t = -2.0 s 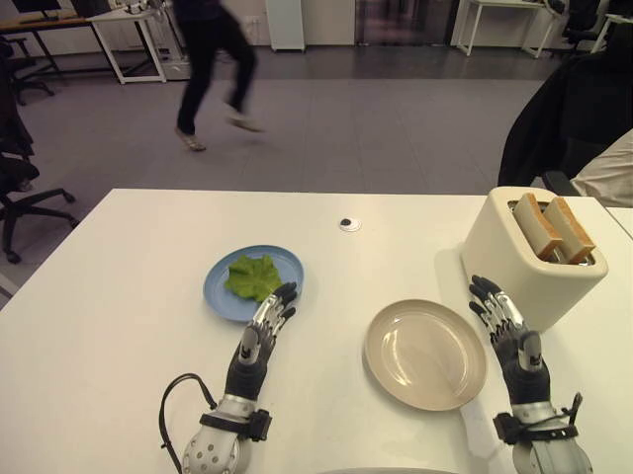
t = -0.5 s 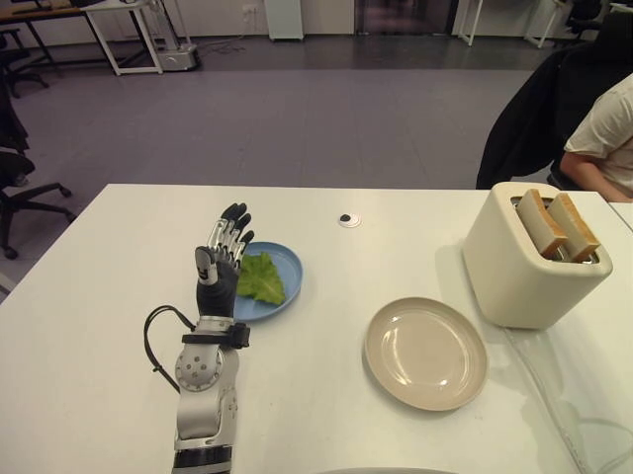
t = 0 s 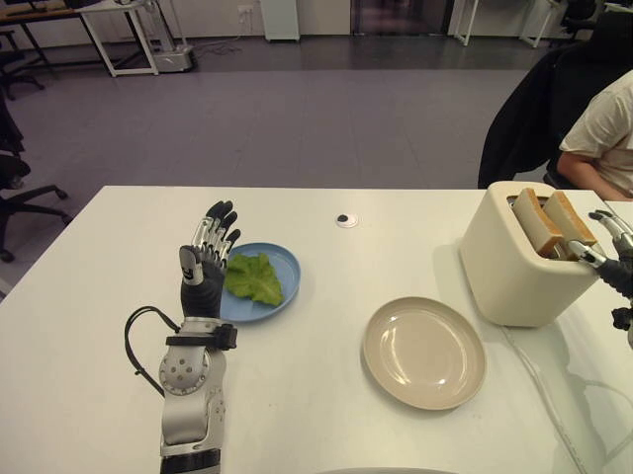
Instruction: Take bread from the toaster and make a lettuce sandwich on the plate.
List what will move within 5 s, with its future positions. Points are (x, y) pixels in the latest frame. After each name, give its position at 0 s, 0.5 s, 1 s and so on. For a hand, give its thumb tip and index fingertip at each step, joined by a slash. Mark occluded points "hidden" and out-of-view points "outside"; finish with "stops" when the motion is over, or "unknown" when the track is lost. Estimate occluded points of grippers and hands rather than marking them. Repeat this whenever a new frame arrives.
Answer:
white bread slice: (563, 237) (567, 223) (578, 201) (557, 172) (462, 261) (443, 341) (444, 346) (426, 351) stops
green lettuce leaf: (254, 277) (254, 277) (254, 277) (254, 277) (254, 277) (254, 277) (254, 277) (254, 277) (254, 277) (245, 275) (257, 265)
left robot hand: (187, 248)/(226, 202) (182, 251)/(222, 202) (178, 255)/(219, 204) (181, 253)/(222, 202) (182, 250)/(224, 201) (178, 248)/(222, 199) (177, 247)/(222, 198) (179, 250)/(225, 203) (280, 254)/(258, 221) (247, 275)/(242, 244) (256, 257)/(260, 220)
right robot hand: (571, 245)/(590, 214) (572, 225)/(588, 197) (583, 196)/(598, 169) (582, 169)/(585, 140) (484, 255)/(464, 222) (459, 330)/(438, 305) (473, 323)/(439, 299) (503, 274)/(436, 265) (534, 250)/(445, 231) (551, 257)/(470, 225) (554, 252)/(473, 223)

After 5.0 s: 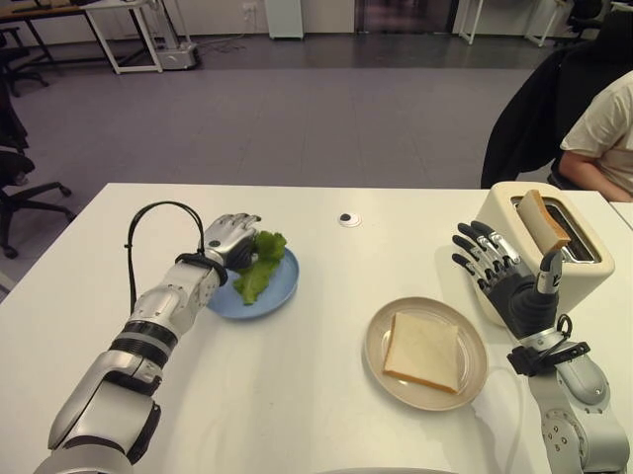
white bread slice: (422, 352) (419, 348) (415, 343) (408, 334) (408, 334) (408, 334) (408, 334) (408, 334) (407, 342) (405, 342) (403, 333)
white bread slice: (536, 235) (536, 235) (536, 235) (536, 235) (536, 235) (525, 237) (478, 252) (442, 300) (413, 328) (401, 323) (399, 315)
green lettuce leaf: (257, 265) (330, 297) (404, 330) (407, 327) (407, 327) (407, 327) (407, 327) (407, 327) (407, 334) (407, 333) (405, 325)
beige plate: (426, 354) (422, 349) (418, 344) (409, 334) (409, 334) (409, 334) (409, 334) (409, 334) (412, 341) (413, 340) (410, 331)
left robot hand: (256, 257)/(260, 220) (331, 289)/(328, 253) (406, 320)/(396, 287) (404, 280)/(404, 258) (357, 269)/(360, 240) (345, 273)/(346, 243) (351, 274)/(351, 241) (357, 276)/(357, 237) (394, 350)/(397, 291) (418, 377)/(428, 312) (419, 341)/(438, 286)
right robot hand: (554, 252)/(473, 223) (559, 241)/(477, 212) (564, 230)/(482, 201) (560, 214)/(534, 168) (545, 241)/(568, 211) (530, 239)/(542, 211) (499, 243)/(490, 211) (463, 286)/(450, 257) (429, 307)/(421, 288) (428, 296)/(421, 284) (446, 286)/(437, 278)

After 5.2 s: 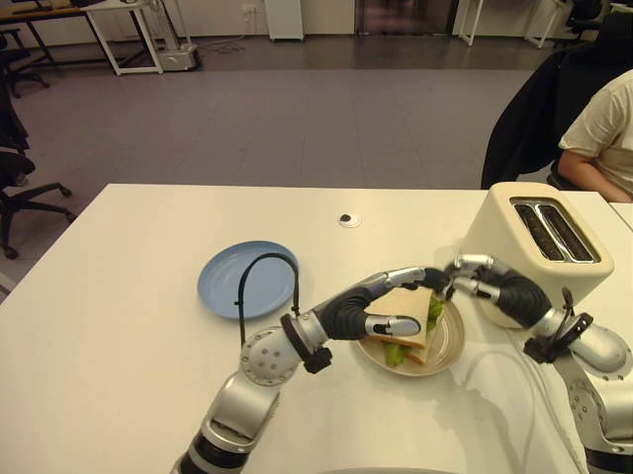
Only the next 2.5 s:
white bread slice: (403, 329) (396, 298) (390, 267) (384, 236) (382, 239) (382, 241)
white bread slice: (399, 312) (393, 284) (388, 255) (383, 227) (382, 231) (382, 233)
green lettuce leaf: (405, 321) (399, 291) (394, 262) (389, 232) stops
beige plate: (408, 327) (403, 296) (397, 265) (392, 234) (390, 238) (390, 240)
left robot hand: (419, 327)/(442, 276) (411, 309)/(424, 266) (403, 291)/(405, 257) (395, 273)/(387, 248) (288, 295)/(321, 253) (225, 309)/(282, 256)
right robot hand: (454, 281)/(444, 276) (438, 277)/(431, 263) (421, 272)/(418, 251) (405, 267)/(405, 238) (508, 310)/(469, 265) (571, 337)/(507, 280)

